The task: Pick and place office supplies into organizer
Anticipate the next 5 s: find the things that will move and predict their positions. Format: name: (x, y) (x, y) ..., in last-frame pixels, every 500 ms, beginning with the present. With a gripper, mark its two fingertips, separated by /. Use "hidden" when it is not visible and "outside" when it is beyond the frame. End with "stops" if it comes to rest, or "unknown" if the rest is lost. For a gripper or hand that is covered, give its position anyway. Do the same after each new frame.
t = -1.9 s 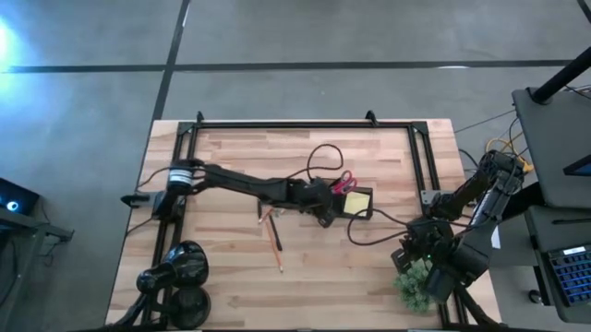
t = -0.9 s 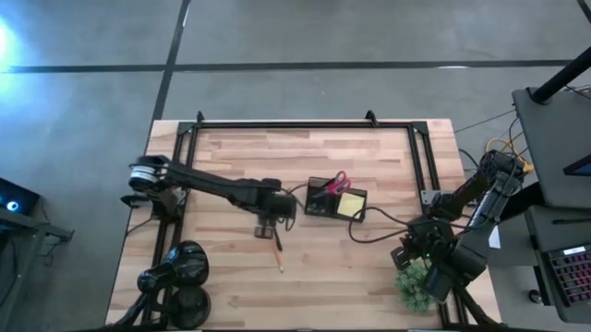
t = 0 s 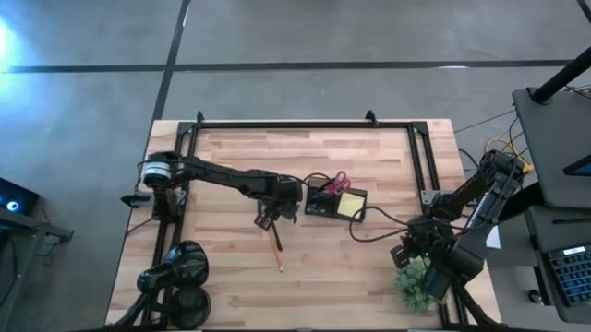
black pen: (260, 204) (260, 204) (260, 204) (260, 204) (260, 204) hidden (257, 199) (253, 189) stops
robot's left gripper: (285, 208)/(282, 213) (285, 210)/(282, 215) (283, 212)/(281, 214) (287, 205)/(285, 209) (280, 206)/(278, 214) (280, 223)/(279, 227) (275, 217)/(275, 219) (269, 196)/(270, 198) (280, 206)/(276, 212) stops

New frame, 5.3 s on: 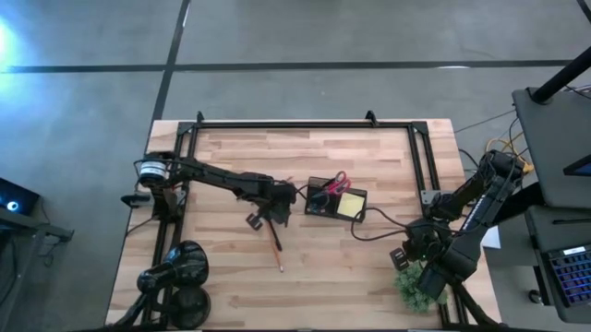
small green binder clip: hidden hidden hidden hidden (266, 210) (266, 210) (266, 210) (266, 210) hidden (254, 210) (254, 210)
robot's left gripper: (280, 210)/(277, 214) (282, 211)/(279, 214) (283, 212)/(279, 216) (282, 213)/(279, 216) (295, 211)/(294, 213) (321, 205)/(320, 207) (312, 197)/(312, 206) (267, 182)/(272, 188) (261, 203)/(265, 209) (263, 193)/(267, 199) (267, 188)/(270, 195)

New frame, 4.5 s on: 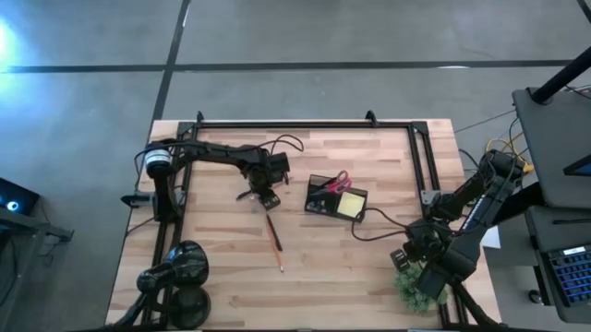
robot's left gripper: (263, 193)/(267, 199) (267, 188)/(270, 195) (272, 189)/(277, 195) (270, 190)/(275, 195) (274, 193)/(275, 195) (284, 195)/(285, 197) (318, 201)/(319, 203) (315, 197)/(318, 201) (279, 201)/(282, 211) (246, 199)/(255, 204) (248, 206)/(257, 201)

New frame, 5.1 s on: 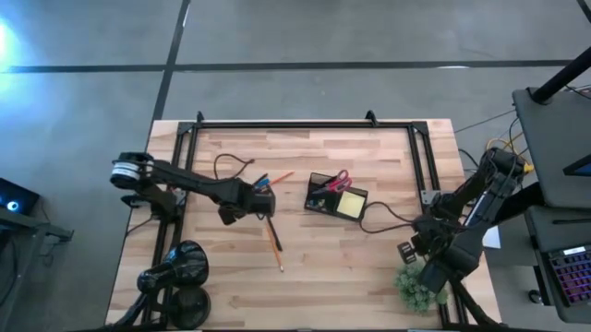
robot's left gripper: (250, 207)/(259, 202) (251, 214)/(259, 208) (250, 211)/(256, 207) (253, 213)/(256, 210) (253, 213)/(256, 210) (261, 208)/(263, 207) (311, 192)/(313, 192) (315, 192)/(318, 192) (312, 193)/(320, 197) (248, 181)/(255, 188) (245, 172)/(250, 178)
robot's right gripper: (418, 236)/(423, 234) (422, 230)/(426, 228) (423, 224)/(427, 222) (423, 224)/(427, 222) (423, 224)/(427, 222) (423, 224)/(427, 222) (423, 224)/(427, 222) (424, 225)/(428, 223) (424, 226)/(428, 224) (424, 227)/(428, 225) (423, 230)/(427, 228)

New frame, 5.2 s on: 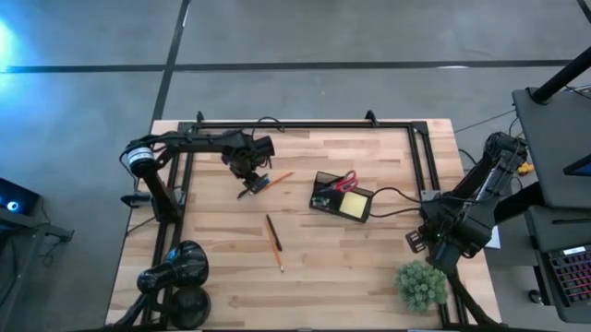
black pen: (252, 186) (252, 186) (252, 185) (252, 183) hidden (293, 152) (305, 155) (312, 162) (313, 165) (317, 168) (318, 175)
robot's left gripper: (245, 177)/(250, 183) (248, 179)/(253, 184) (249, 184)/(252, 187) (252, 184)/(252, 184) (259, 166)/(259, 167) (288, 156)/(287, 156) (309, 152)/(309, 153) (316, 161)/(315, 161) (313, 165)/(312, 165) (318, 168)/(317, 169) (321, 175)/(319, 175)

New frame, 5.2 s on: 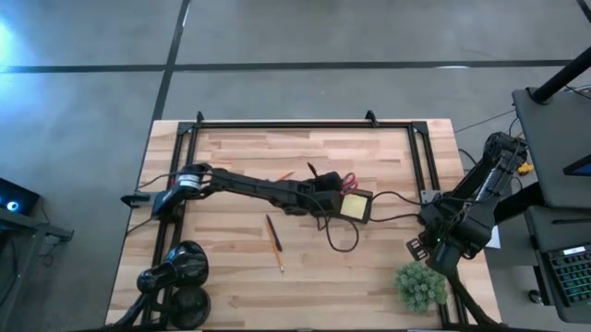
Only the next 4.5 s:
black pen: (318, 178) (318, 178) (318, 178) (318, 178) (318, 178) (319, 184) (324, 185) stops
robot's left gripper: (324, 176)/(319, 178) (322, 160)/(314, 167) (294, 129)/(295, 130) (308, 153)/(308, 154) (307, 159)/(307, 159) (316, 173)/(316, 173) (323, 172)/(323, 173) (268, 173)/(272, 179) (255, 170)/(261, 178) (254, 177)/(260, 185)

